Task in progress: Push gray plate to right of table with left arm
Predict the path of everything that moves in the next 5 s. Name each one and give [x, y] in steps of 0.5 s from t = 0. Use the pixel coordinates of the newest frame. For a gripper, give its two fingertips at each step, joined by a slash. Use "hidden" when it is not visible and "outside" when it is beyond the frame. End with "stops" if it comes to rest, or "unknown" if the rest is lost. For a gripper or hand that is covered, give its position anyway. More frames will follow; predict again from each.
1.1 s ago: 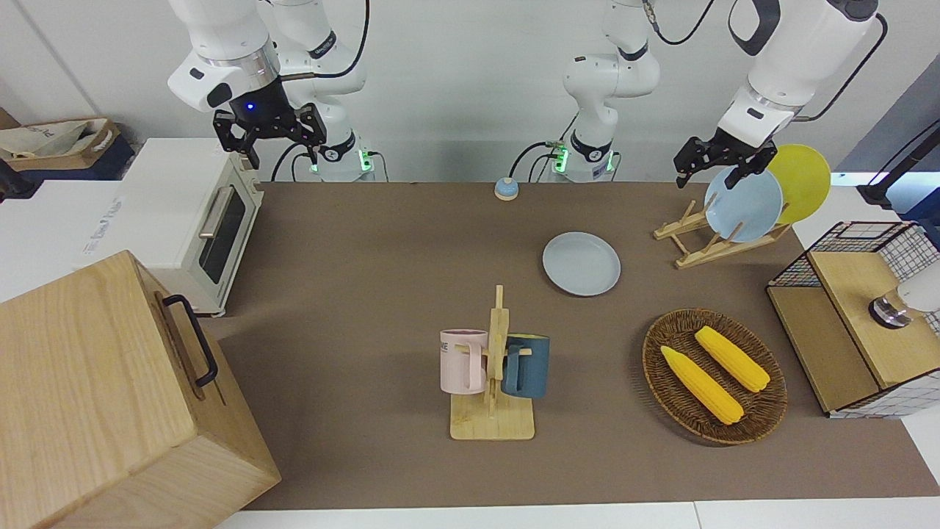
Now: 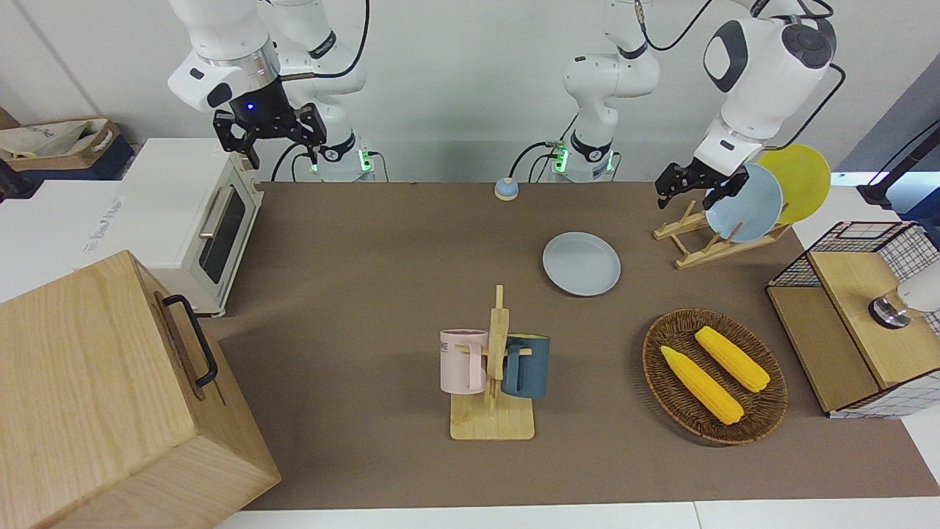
gray plate: [582, 263] [582, 263] [582, 263] [580, 263] [579, 263] [571, 262] [553, 262] [497, 264] [450, 267] [427, 265] [405, 263]
robot's left gripper: [664, 203]/[706, 203] [619, 231]/[656, 231] [607, 251]/[642, 250] [606, 258]/[636, 257] [608, 261]/[616, 260] [611, 261]/[613, 261] [585, 260]/[586, 260] [528, 263]/[529, 263] [479, 261]/[480, 261] [445, 258]/[446, 258] [440, 258]/[441, 258]

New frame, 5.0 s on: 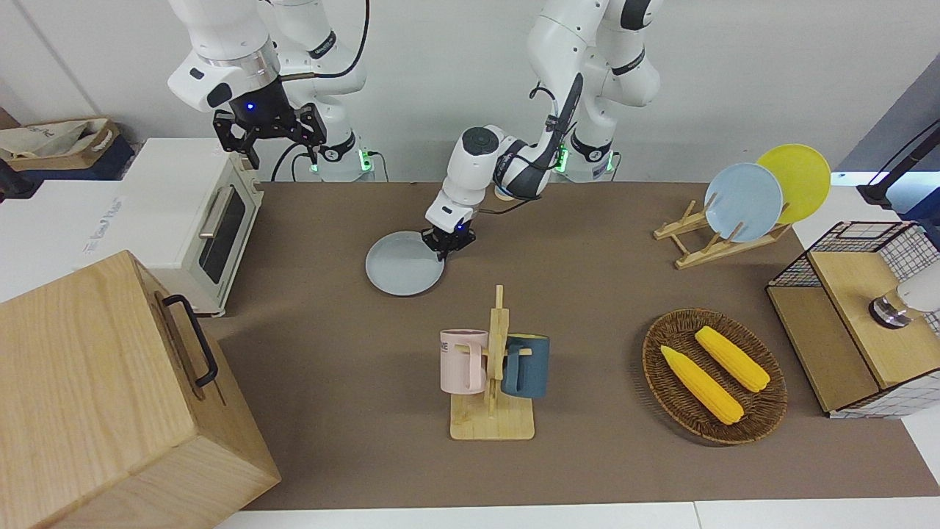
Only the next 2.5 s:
robot's left gripper: [440, 258]/[441, 258] [430, 259]/[454, 259] [462, 253]/[497, 252] [551, 225]/[590, 227] [642, 202]/[683, 207] [679, 194]/[724, 196]

